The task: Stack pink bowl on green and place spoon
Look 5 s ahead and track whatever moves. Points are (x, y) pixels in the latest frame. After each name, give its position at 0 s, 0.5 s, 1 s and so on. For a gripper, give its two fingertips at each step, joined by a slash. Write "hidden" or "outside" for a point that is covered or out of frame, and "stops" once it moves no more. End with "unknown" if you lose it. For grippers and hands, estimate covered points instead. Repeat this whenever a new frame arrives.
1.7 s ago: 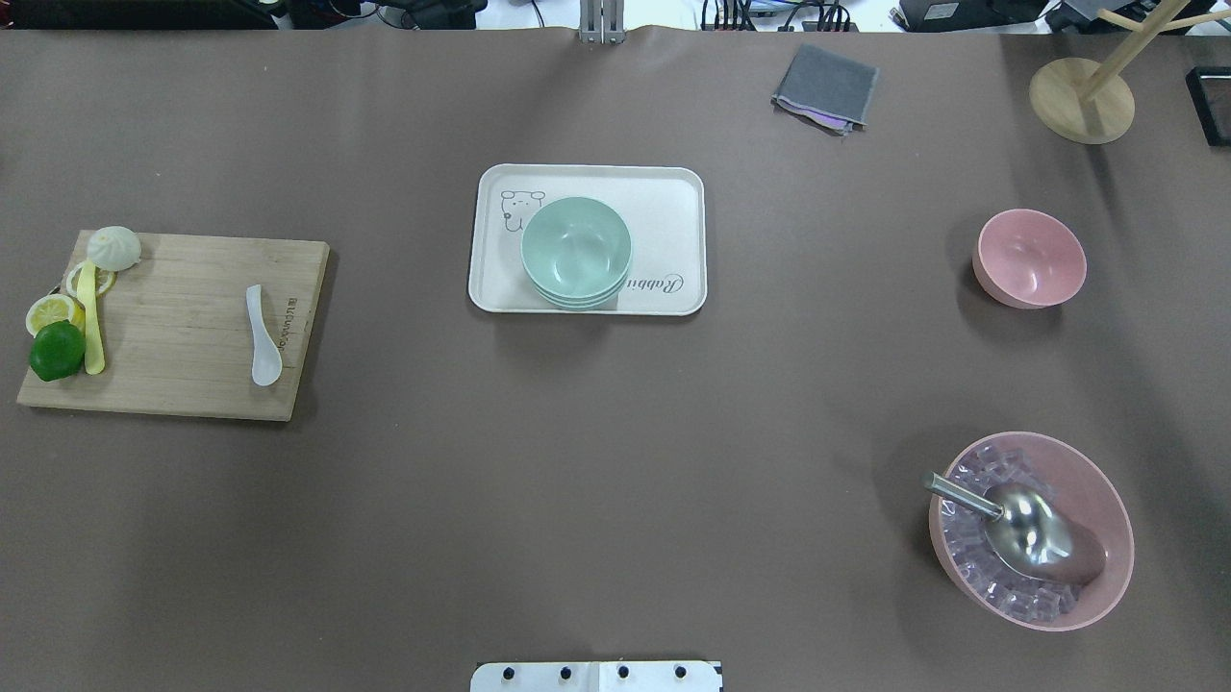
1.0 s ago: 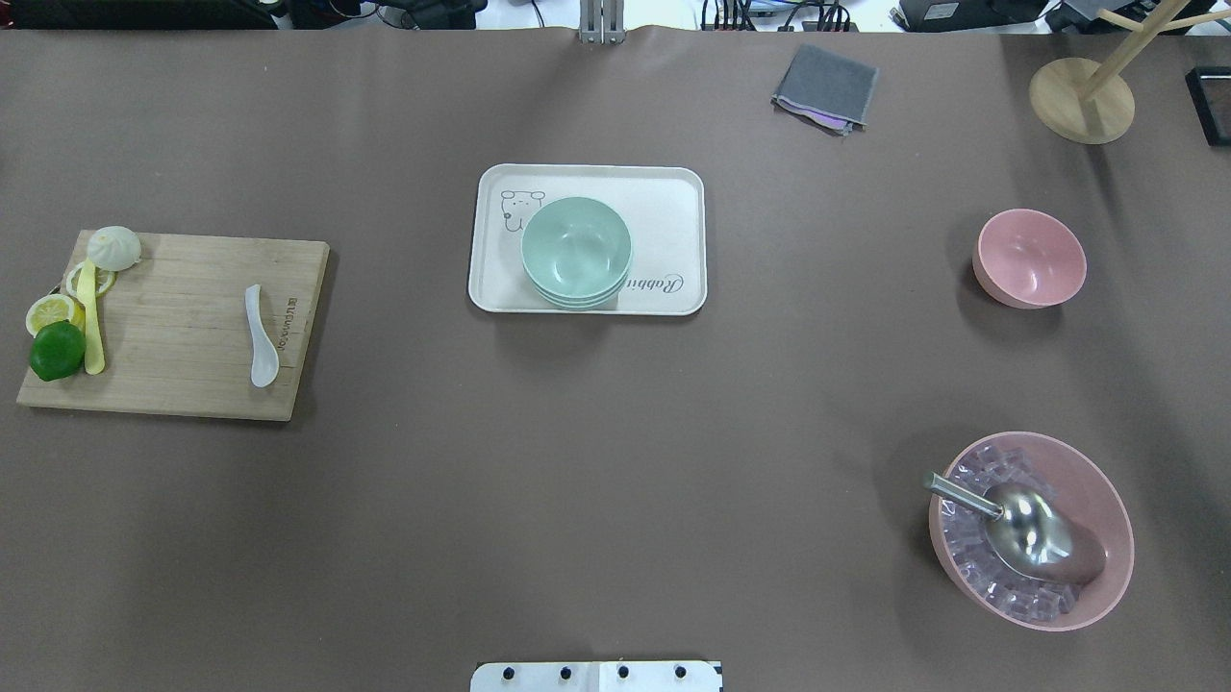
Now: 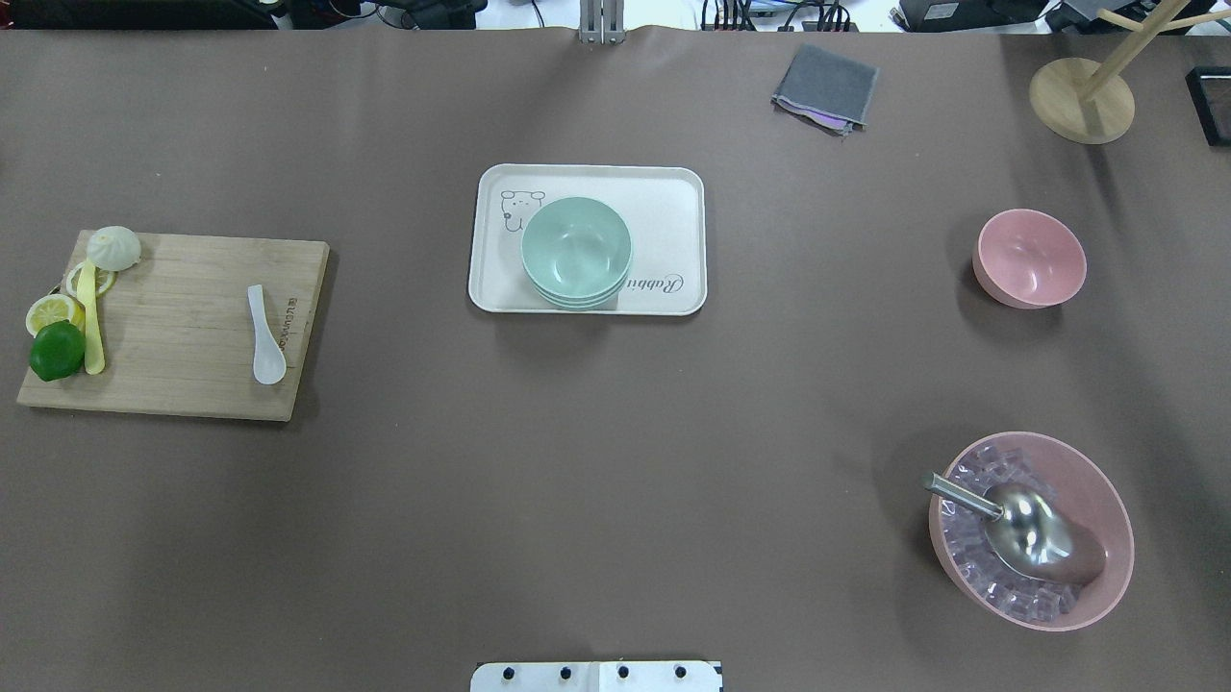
small pink bowl: (1029, 259) (1029, 259) (1029, 259) (1025, 259) (1013, 255) (898, 192) (728, 159) (618, 197) (576, 220) (570, 226) (574, 242)
white soup spoon: (265, 340) (264, 340) (262, 340) (262, 340) (262, 340) (262, 340) (262, 340) (262, 340) (261, 342) (270, 340) (399, 269)
robot's left gripper: outside outside outside outside outside outside/(4, 226) (128, 266)/(193, 252) (219, 302)/(264, 293) (237, 314)/(270, 308) (265, 307)/(278, 304) (381, 245)/(394, 239)
robot's right gripper: outside (1216, 281)/outside (1070, 258)/(1129, 254) (1034, 263)/(1082, 263) (1050, 264)/(1055, 264) (956, 198)/(959, 199) (765, 185)/(768, 187) (651, 233)/(654, 235) (626, 251)/(629, 253) (620, 244)/(625, 246) (616, 231)/(647, 245)

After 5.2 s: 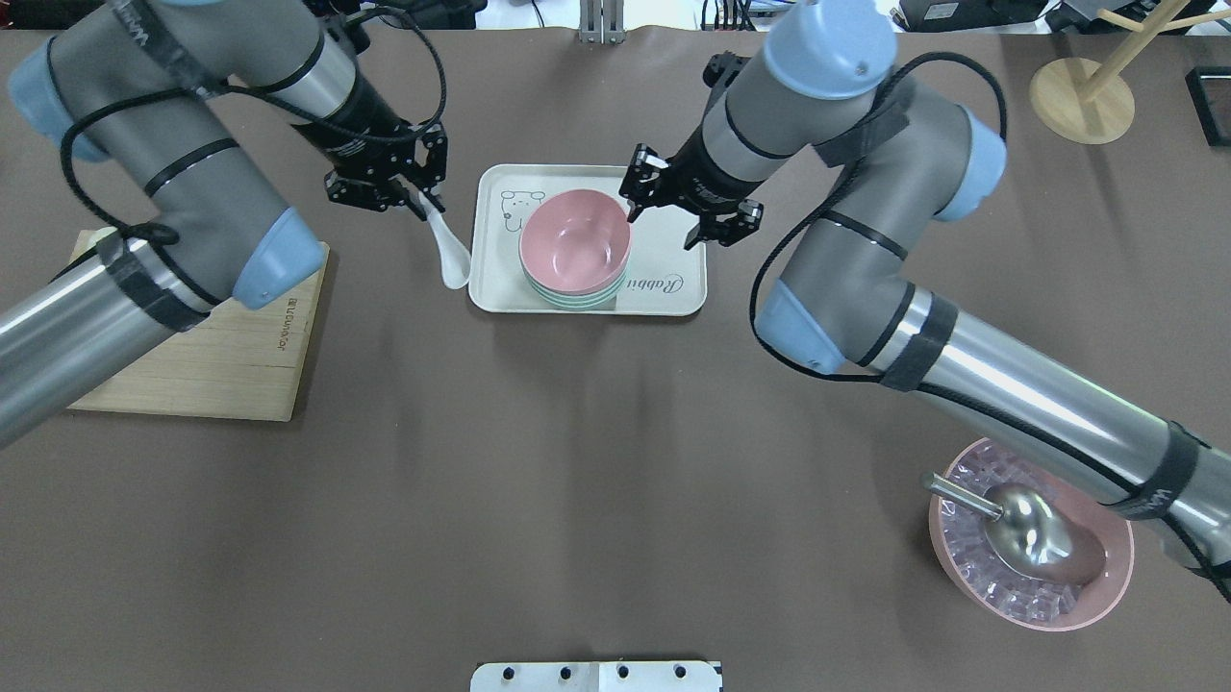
white soup spoon: (442, 240) (575, 204) (560, 231) stops
robot's left gripper: (428, 216)/(441, 209) (560, 167)/(572, 160) (452, 194)/(508, 167) (203, 187)/(273, 165) outside outside outside outside outside outside outside
robot's right gripper: (639, 219)/(686, 242) (788, 202)/(855, 232) (829, 191)/(895, 222) (969, 176)/(1037, 193) (1197, 186)/outside outside outside outside outside outside outside

